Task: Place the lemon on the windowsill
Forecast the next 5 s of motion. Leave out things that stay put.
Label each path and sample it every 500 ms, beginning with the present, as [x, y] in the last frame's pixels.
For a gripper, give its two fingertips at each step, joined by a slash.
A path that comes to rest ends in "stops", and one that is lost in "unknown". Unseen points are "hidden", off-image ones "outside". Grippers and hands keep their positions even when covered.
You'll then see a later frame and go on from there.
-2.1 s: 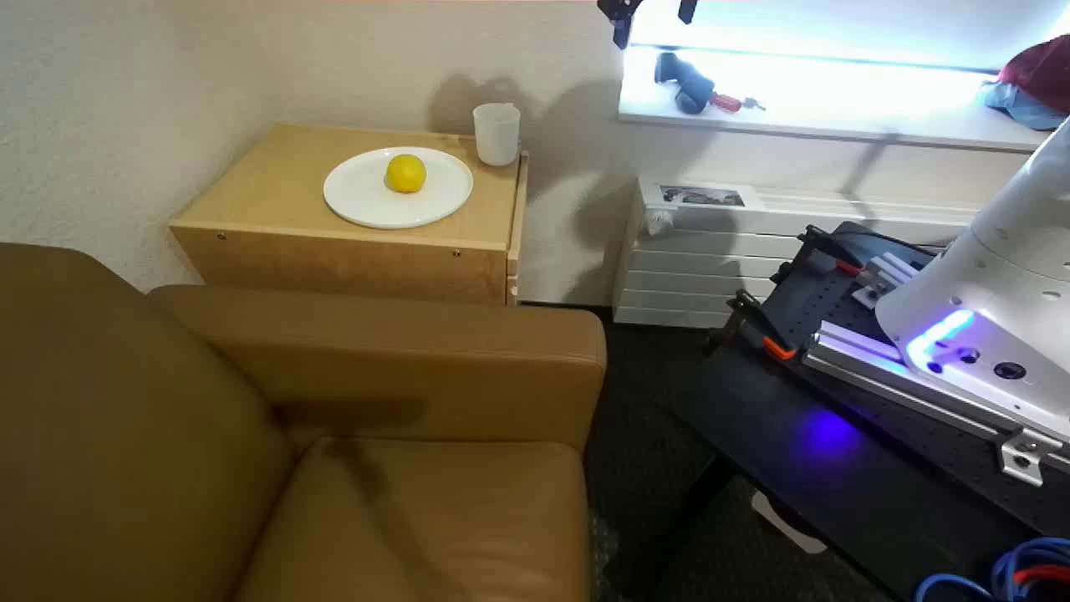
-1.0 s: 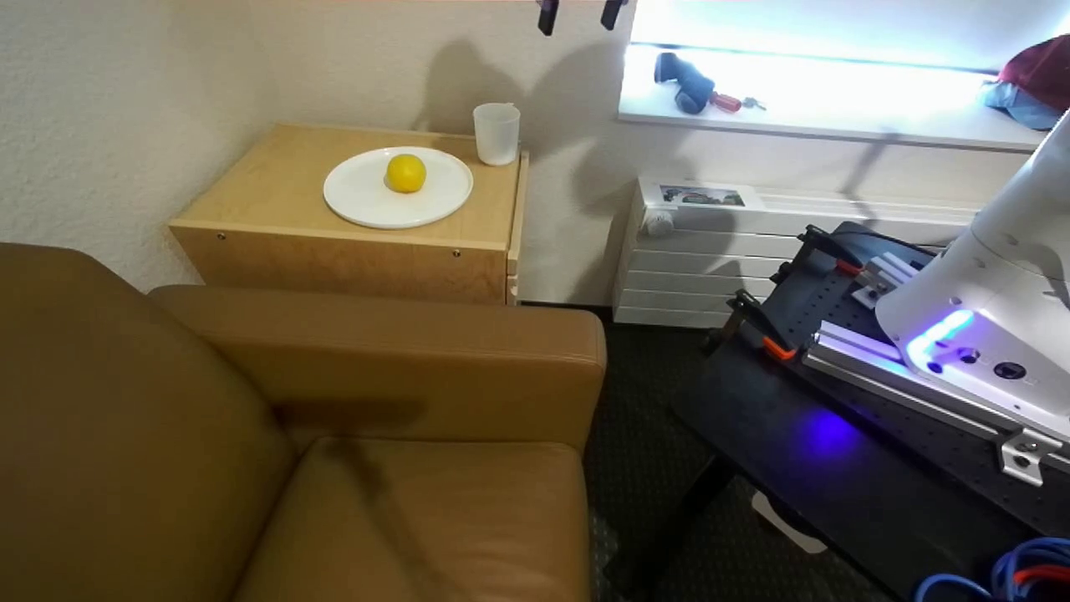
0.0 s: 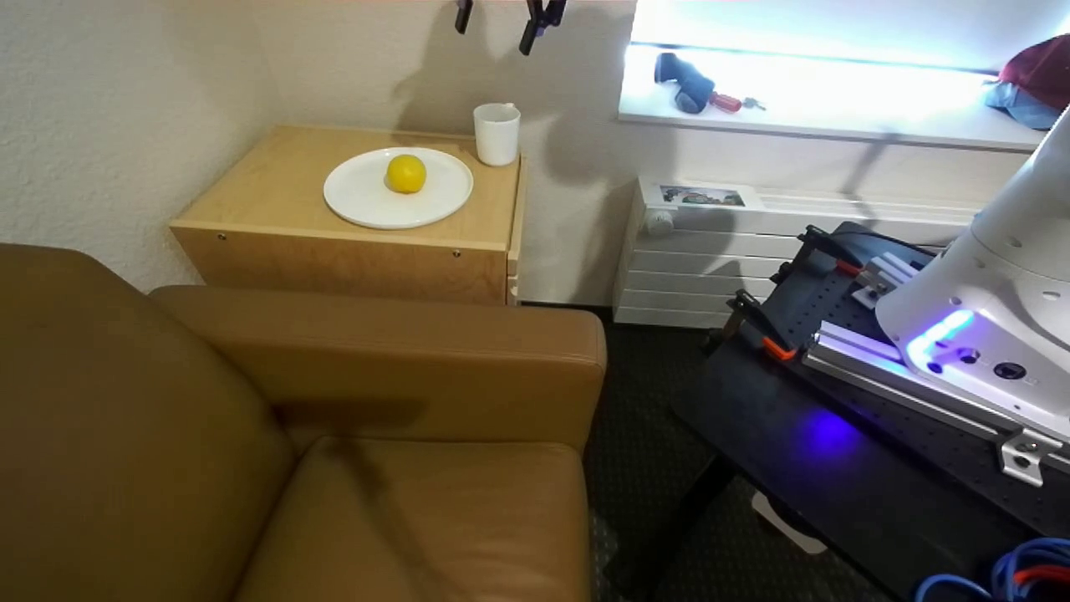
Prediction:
gripper: [521, 50]/[463, 31] [481, 80]/[424, 64] [475, 89]/[419, 74] [453, 126]/[401, 117] [444, 137]/[391, 132] [464, 151]/[418, 157] [432, 138]/[384, 143] [428, 139]/[380, 144] [426, 154]/[379, 160] [428, 162]/[381, 169] [417, 169]/[388, 174]

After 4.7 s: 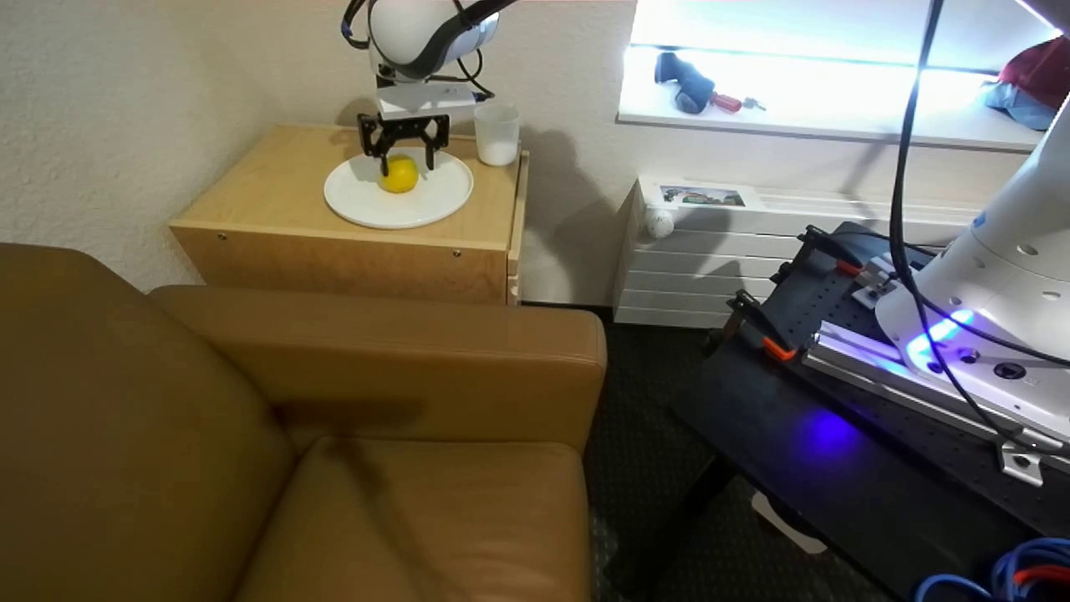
gripper: [427, 167]/[386, 174] [415, 169]/[390, 173] [409, 160]/[384, 163] [394, 137]/[369, 139] [432, 148]/[385, 153] [449, 156]/[400, 162] [442, 153]/[394, 158] [430, 155]/[381, 160] [430, 159]/[382, 165] [432, 169]/[390, 176] [428, 172]/[395, 176]

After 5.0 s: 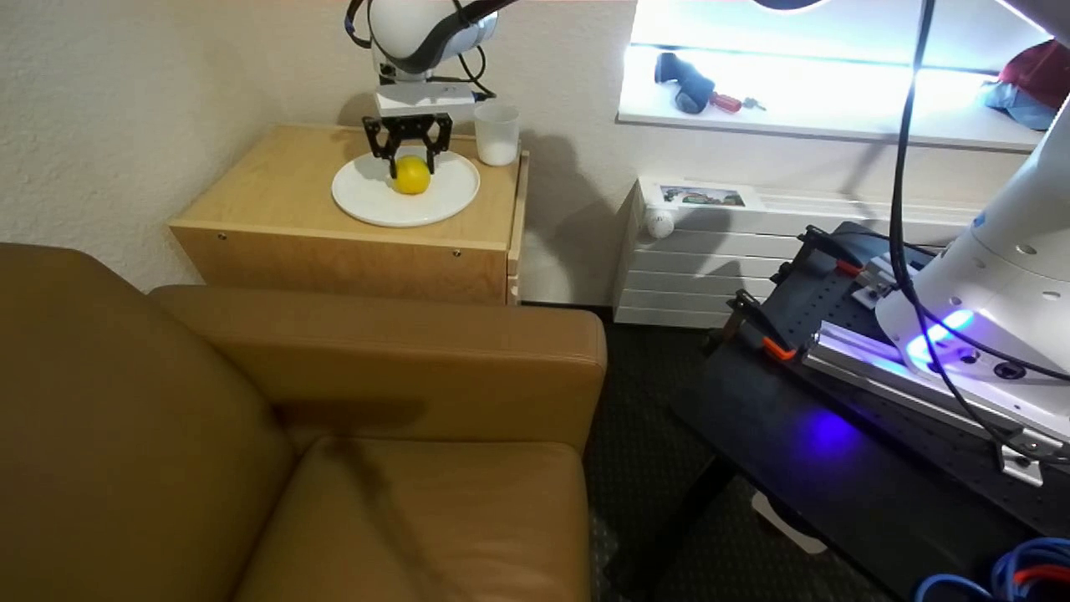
yellow lemon: [411, 176] [389, 152] [377, 104] [382, 58] [387, 29] [391, 27] hidden hidden [654, 37] hidden hidden
gripper: [428, 172]/[395, 176] [404, 151]/[368, 153] [398, 98]/[357, 100] [399, 54]/[352, 43] [412, 40]/[367, 16] [437, 1]/outside outside [646, 39]/[637, 10] [659, 43]/[652, 15] outside outside

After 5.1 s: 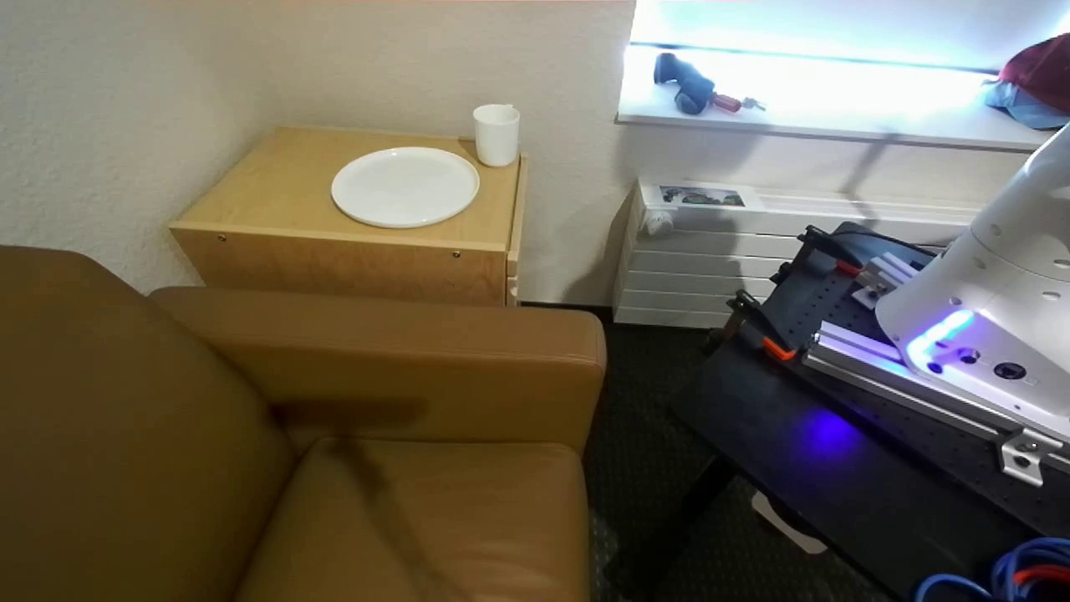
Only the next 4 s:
yellow lemon: hidden hidden [834, 0] [823, 23] [813, 48] [812, 73] [811, 86] [800, 87] [800, 92]
gripper: outside outside outside outside/[842, 2] [798, 43]/[822, 52] [801, 71]/[825, 80] [800, 81]/[824, 90] [788, 81]/[811, 89] [785, 83]/[807, 93]

